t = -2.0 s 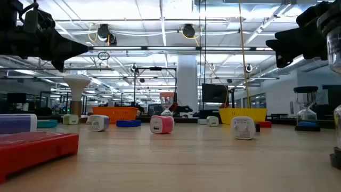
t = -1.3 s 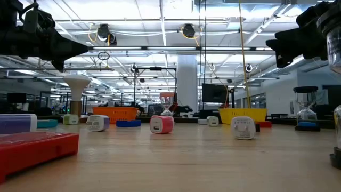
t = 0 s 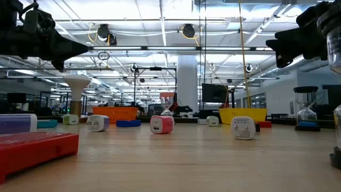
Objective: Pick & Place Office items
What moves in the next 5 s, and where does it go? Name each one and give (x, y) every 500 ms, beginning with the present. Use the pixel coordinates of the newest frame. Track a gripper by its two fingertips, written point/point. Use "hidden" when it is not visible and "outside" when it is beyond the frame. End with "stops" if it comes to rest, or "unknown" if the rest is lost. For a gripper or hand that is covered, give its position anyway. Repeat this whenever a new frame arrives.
robot's left gripper: (89, 49)/(89, 49) (89, 46)/(89, 45) (88, 42)/(87, 41) (97, 64)/(97, 63) (112, 69)/(112, 69) (131, 74)/(131, 74) (130, 87)/(132, 84) (129, 89)/(135, 84) (130, 101)/(135, 98) (120, 119)/(132, 119) (121, 123)/(131, 123)

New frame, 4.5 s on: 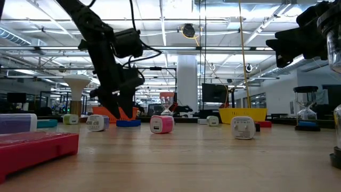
blue rectangular block: (128, 123) (129, 123) (129, 123) (125, 121) (160, 95) (185, 90) (199, 81) (202, 66) (200, 66) (200, 64) (203, 60)
robot's left gripper: (120, 119)/(132, 119) (121, 123)/(131, 123) (121, 127)/(128, 128) (121, 121)/(124, 122) (155, 100)/(157, 97) (180, 98)/(182, 95) (196, 85)/(199, 81) (198, 75)/(200, 72) (197, 74)/(199, 70) (197, 72)/(199, 68) (198, 69)/(200, 65)
robot's right gripper: (276, 51)/(268, 56) (276, 51)/(268, 56) (276, 51)/(268, 57) (276, 51)/(268, 57) (276, 52)/(268, 57) (273, 42)/(266, 48) (280, 4)/(272, 12) (249, 50)/(249, 51) (221, 49)/(220, 58) (208, 44)/(206, 58) (196, 51)/(193, 62)

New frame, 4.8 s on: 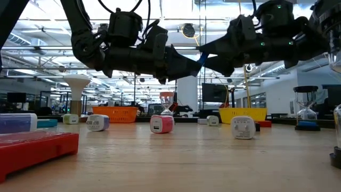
blue rectangular block: (200, 63) (206, 55) (212, 46) (218, 38) (220, 40) (224, 50) (234, 73) (250, 101) (249, 113) hidden hidden
robot's left gripper: (198, 70)/(200, 66) (198, 69)/(200, 64) (193, 73)/(196, 66) (185, 73)/(187, 71) (176, 62)/(176, 62) (174, 66)/(174, 66) stops
robot's right gripper: (199, 50)/(197, 62) (195, 52)/(193, 58) (199, 41)/(197, 47) (215, 28)/(214, 34) (217, 42)/(220, 46) (215, 43)/(220, 45) (227, 80)/(233, 81) (243, 104)/(249, 104) (242, 115)/(250, 115) (242, 113)/(250, 113) (235, 82)/(235, 82)

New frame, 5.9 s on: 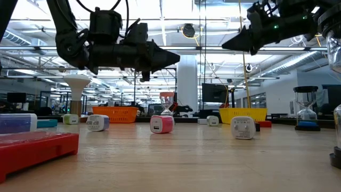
white and purple USB charger: (244, 128) (244, 128) (244, 128) (244, 128) (244, 128) (244, 128) (244, 128) (244, 128) (244, 128) (242, 127) (255, 92)
robot's left gripper: (180, 58)/(180, 57) (162, 65)/(162, 64) (135, 63)/(136, 61) (126, 53)/(126, 52) (128, 63)/(128, 62) (121, 74)/(121, 74) (117, 85)/(117, 85) (121, 88)/(121, 88) (123, 90)/(124, 90) stops
robot's right gripper: (222, 46)/(222, 46) (223, 43)/(223, 43) (223, 38)/(223, 38) (234, 32)/(234, 32) (231, 40)/(231, 41) (239, 82)/(230, 84) (254, 87)/(230, 90) (256, 106)/(228, 107) (260, 120)/(230, 120) (252, 134)/(231, 133) (243, 98)/(234, 101)

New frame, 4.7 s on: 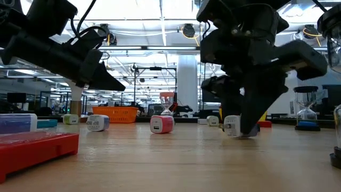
white and purple USB charger: (240, 126) (265, 70) hidden hidden hidden hidden hidden hidden hidden hidden hidden
robot's left gripper: (125, 88)/(125, 88) (125, 88)/(126, 88) (125, 88)/(126, 88) (125, 88)/(126, 88) (125, 88)/(126, 88) (125, 88)/(126, 88) (125, 88)/(126, 88) (125, 88)/(125, 88) (125, 89)/(125, 89) (126, 87)/(126, 87) (126, 74)/(126, 73)
robot's right gripper: (243, 131)/(230, 131) (267, 71)/(261, 77) outside outside outside outside outside outside outside outside (219, 20)/(219, 20)

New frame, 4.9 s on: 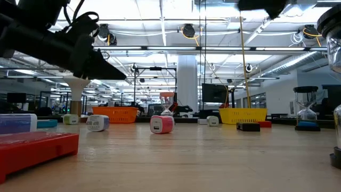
pink hourglass: (167, 109) (167, 109) (167, 109) (167, 109) (167, 109) (167, 109) (146, 86) (119, 79) (114, 97) (117, 106) (122, 105)
robot's left gripper: (125, 75)/(126, 75) (137, 71)/(137, 70) (149, 71)/(153, 68) (156, 88)/(167, 84) (164, 98)/(177, 96) (169, 101)/(176, 101) (146, 75)/(153, 73) (116, 75)/(124, 74) (114, 95)/(122, 95) (117, 101)/(126, 100) (125, 101)/(134, 100)
robot's right gripper: (236, 7)/(236, 8) (202, 51)/(202, 51) (203, 57)/(203, 57) stops

